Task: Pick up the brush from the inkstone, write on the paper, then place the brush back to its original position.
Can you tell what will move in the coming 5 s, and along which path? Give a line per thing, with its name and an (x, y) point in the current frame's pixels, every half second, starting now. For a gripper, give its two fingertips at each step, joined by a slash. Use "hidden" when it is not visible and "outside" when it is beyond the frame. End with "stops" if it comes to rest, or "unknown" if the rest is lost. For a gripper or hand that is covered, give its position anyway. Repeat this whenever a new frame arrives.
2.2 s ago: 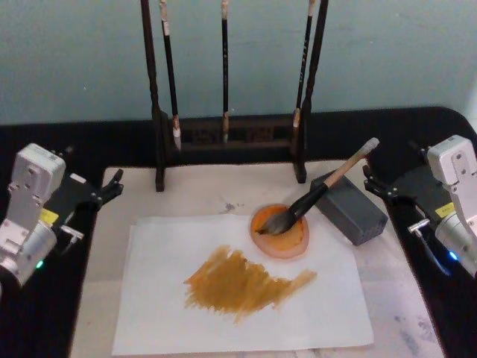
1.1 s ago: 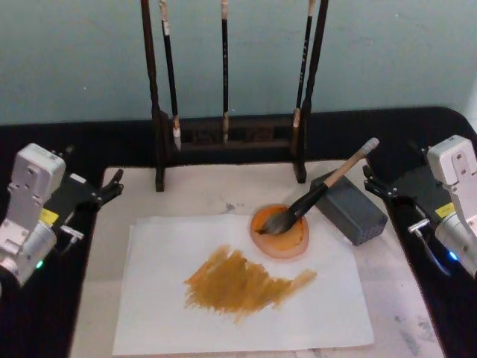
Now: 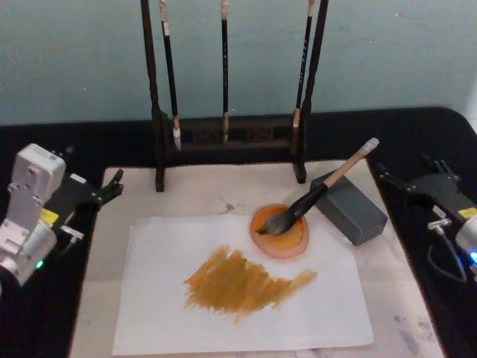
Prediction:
large calligraphy brush with wooden handle: (316, 192) (316, 192) (316, 192) (316, 192) (316, 192) (316, 192) (317, 193) (317, 193) (316, 189) (315, 178) (313, 168)
robot's right gripper: (379, 164)/(422, 153) (403, 172)/(422, 195) (387, 159)/(402, 183) (354, 133)/(370, 156) (352, 132)/(368, 155) (353, 133)/(366, 153) (357, 139)/(363, 147) (359, 142)/(362, 146) (359, 142)/(362, 146) (359, 142)/(362, 146) (355, 110)/(358, 115)

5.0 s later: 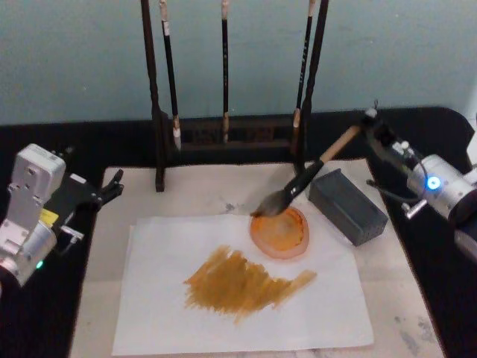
large calligraphy brush with wooden handle: (313, 168) (307, 139) (298, 116) (282, 114) (283, 116) (282, 118) (253, 126) (211, 145) (204, 184) (208, 201) (215, 207)
robot's right gripper: (355, 110)/(358, 115) (351, 56)/(355, 61) (307, 34)/(313, 33) (267, 46)/(274, 40) (272, 46)/(279, 41) (271, 46)/(278, 41) (257, 41)/(263, 35) (190, 73)/(196, 66) (185, 113)/(191, 106) (194, 130)/(199, 124) (199, 142)/(204, 136)

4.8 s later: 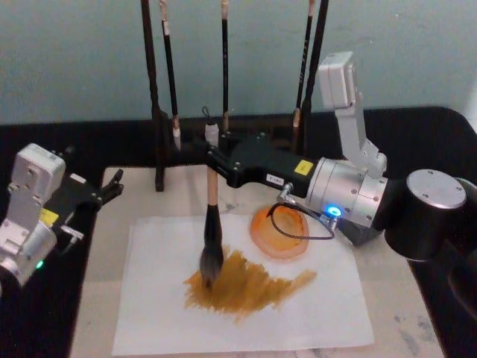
large calligraphy brush with wooden handle: (212, 207) (221, 205) (231, 204) (236, 203) (222, 207) (207, 211) (206, 215) (221, 213) (234, 206) (230, 204) (251, 142)
robot's right gripper: (197, 139)/(203, 133) (202, 144)/(207, 138) (214, 146)/(219, 140) (230, 133)/(237, 128) (220, 119)/(226, 114) (172, 137)/(177, 129) (177, 156)/(182, 148) (201, 152)/(206, 145) (213, 144)/(219, 137) (208, 140)/(214, 133) (240, 73)/(246, 66)

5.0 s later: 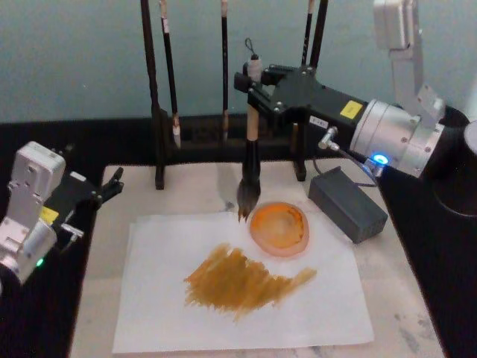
large calligraphy brush with wooden handle: (251, 142) (252, 140) (252, 141) (251, 134) (285, 123) (330, 159) (334, 184) (329, 192) (324, 192) (323, 190) (322, 189)
robot's right gripper: (240, 73)/(246, 66) (240, 72)/(246, 65) (240, 73)/(246, 66) (241, 69)/(248, 62) (336, 29)/(341, 31) (399, 97)/(400, 103) (385, 131)/(386, 138) (377, 138)/(379, 144) (363, 139)/(365, 144) stops

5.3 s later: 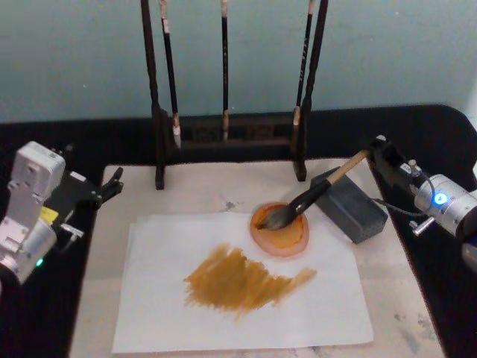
robot's right gripper: (365, 141)/(367, 147) (365, 141)/(367, 147) (361, 135)/(368, 151) (359, 129)/(372, 157) (359, 129)/(372, 157) (359, 129)/(372, 158) (379, 135)/(396, 162) (372, 121)/(418, 114) (335, 160)/(381, 145) (332, 175)/(376, 162) (334, 174)/(378, 162)

